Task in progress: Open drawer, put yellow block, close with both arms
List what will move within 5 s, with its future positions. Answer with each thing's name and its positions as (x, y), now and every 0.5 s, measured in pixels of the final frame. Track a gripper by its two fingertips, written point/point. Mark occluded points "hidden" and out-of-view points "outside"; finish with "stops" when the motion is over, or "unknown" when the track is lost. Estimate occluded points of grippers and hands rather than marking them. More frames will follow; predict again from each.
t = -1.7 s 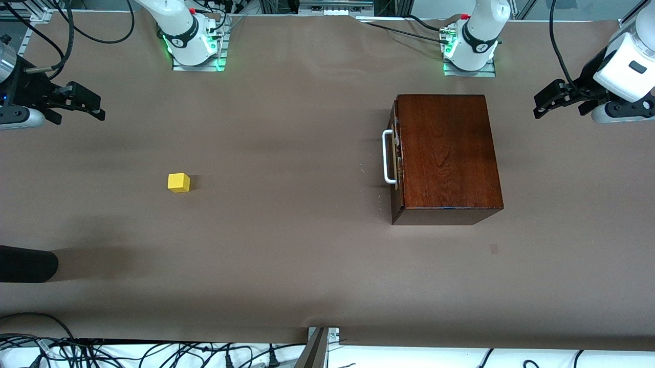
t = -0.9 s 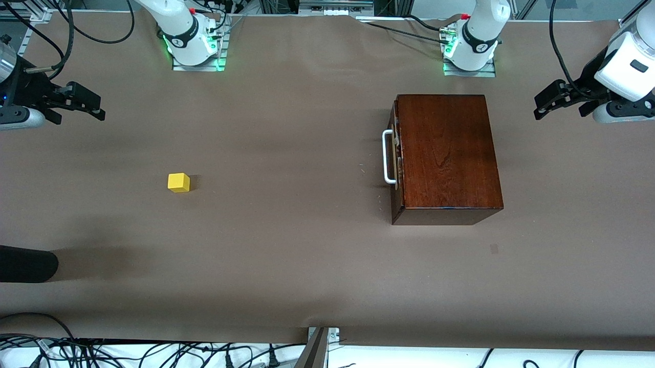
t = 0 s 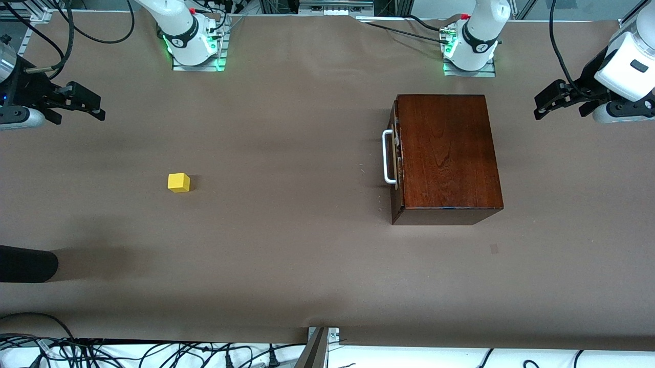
robot's left gripper: (537, 115)/(579, 112) (537, 115)/(579, 112) (535, 115)/(577, 112) (533, 115)/(575, 112) (532, 115)/(574, 112) (491, 116)/(532, 114) (412, 128)/(449, 124) (366, 138)/(398, 132) (354, 146)/(384, 140) (355, 156)/(383, 152) (359, 162)/(387, 158)
robot's right gripper: (63, 121)/(103, 117) (63, 120)/(103, 117) (67, 118)/(106, 115) (84, 119)/(121, 115) (87, 118)/(123, 115) (88, 120)/(124, 116) stops

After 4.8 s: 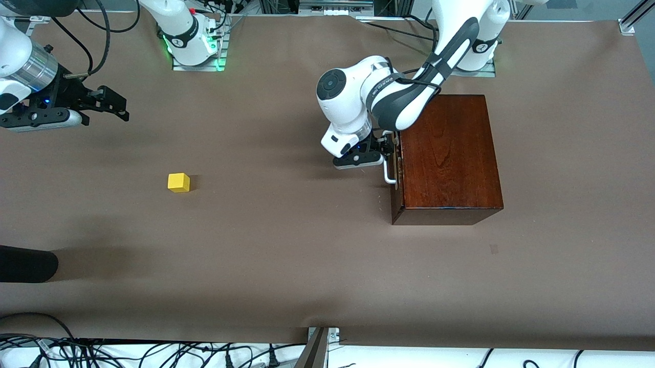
wooden drawer with white handle: (438, 157) (436, 157) (434, 157) (430, 157) (416, 157) (400, 157) (394, 157) stops
robot's left gripper: (357, 161)/(385, 157) (360, 163)/(388, 159) (357, 164)/(385, 159) (350, 163)/(378, 158) (334, 158)/(362, 153) (318, 156)/(346, 151) (313, 155)/(341, 151) (309, 155)/(337, 150) (311, 150)/(340, 145) (337, 131)/(371, 123) (411, 122)/(451, 117)
robot's right gripper: (90, 122)/(126, 118) (91, 125)/(127, 121) (91, 125)/(127, 122) (91, 126)/(127, 122) (91, 126)/(127, 122) (91, 126)/(127, 122) (91, 126)/(127, 122) (98, 135)/(133, 131) (105, 142)/(139, 138) (118, 149)/(151, 146) (146, 167)/(174, 165)

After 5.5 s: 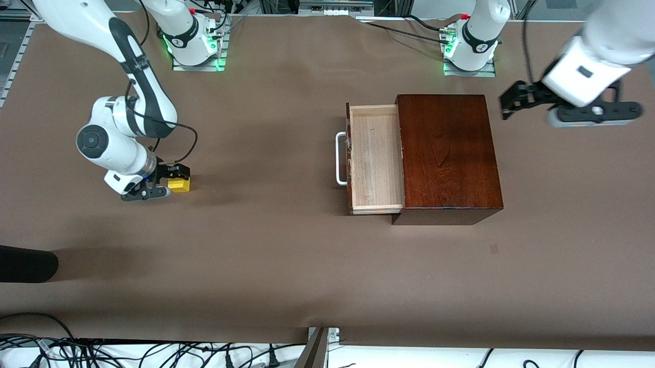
yellow block: (179, 182) (178, 182) (177, 183) (167, 175) (146, 156) (170, 151) (247, 160) (315, 162) (349, 161) (368, 157) (373, 157)
robot's left gripper: (504, 115)/(547, 113) (557, 111)/(600, 112) (559, 110)/(602, 111) (564, 113)/(607, 114) (573, 115)/(616, 115) (582, 120)/(626, 119) stops
robot's right gripper: (158, 181)/(185, 177) (166, 185)/(190, 182) (171, 186)/(186, 184) (163, 180)/(179, 178) (136, 157)/(156, 155) (155, 151)/(177, 151) (240, 162)/(258, 172) (315, 156)/(323, 174) (348, 157)/(349, 174) (370, 151)/(370, 167) (372, 153)/(373, 168)

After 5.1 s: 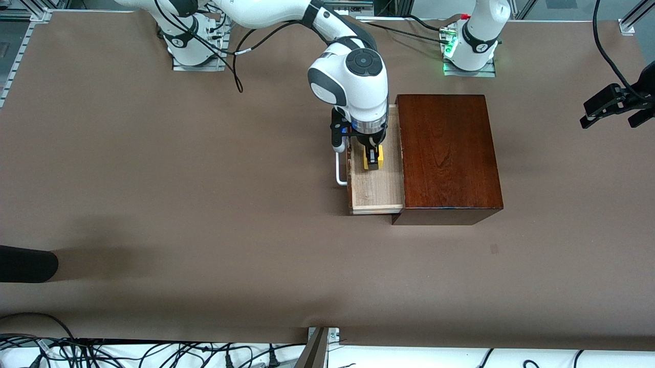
robot's right gripper: (373, 153)/(373, 168) (372, 154)/(373, 169) (372, 149)/(374, 172) (369, 149)/(371, 175) (340, 145)/(344, 174) (254, 154)/(271, 184) (147, 158)/(173, 184) (78, 133)/(113, 144) (69, 126)/(107, 124) (81, 130)/(119, 126) (83, 130)/(121, 126)

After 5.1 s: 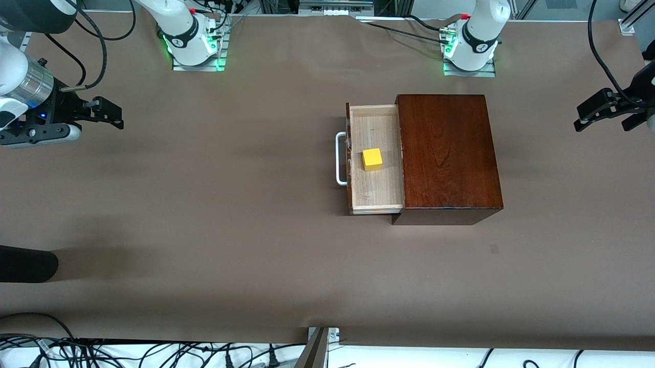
robot's left gripper: (578, 127)/(622, 126) (579, 126)/(624, 125) (577, 126)/(621, 125) (547, 126)/(590, 122) (479, 127)/(518, 117) (401, 148)/(433, 131) (340, 149)/(365, 127) (310, 150)/(328, 127) (318, 151)/(323, 144) (330, 158)/(330, 158) (332, 161)/(332, 160)

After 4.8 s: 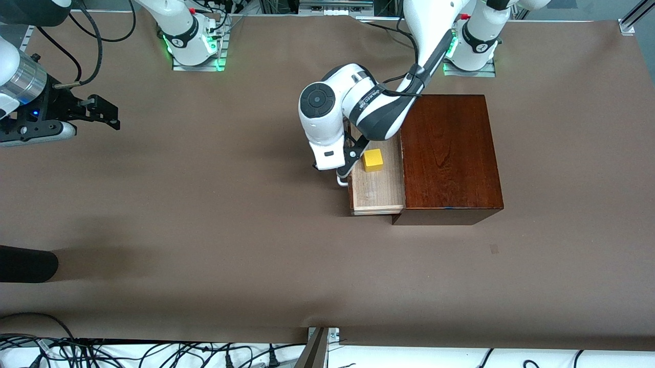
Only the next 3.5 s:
yellow block: (374, 159) (384, 159) (393, 159) hidden hidden hidden hidden hidden
wooden drawer with white handle: (392, 159) (402, 159) (418, 158) (437, 157) stops
robot's left gripper: (331, 161)/(331, 160) (333, 160)/(333, 160) (368, 165)/(368, 165) (390, 166)/(390, 166) (382, 157)/(383, 156) (379, 144)/(396, 133) (460, 122)/(497, 109) (521, 114)/(563, 113)

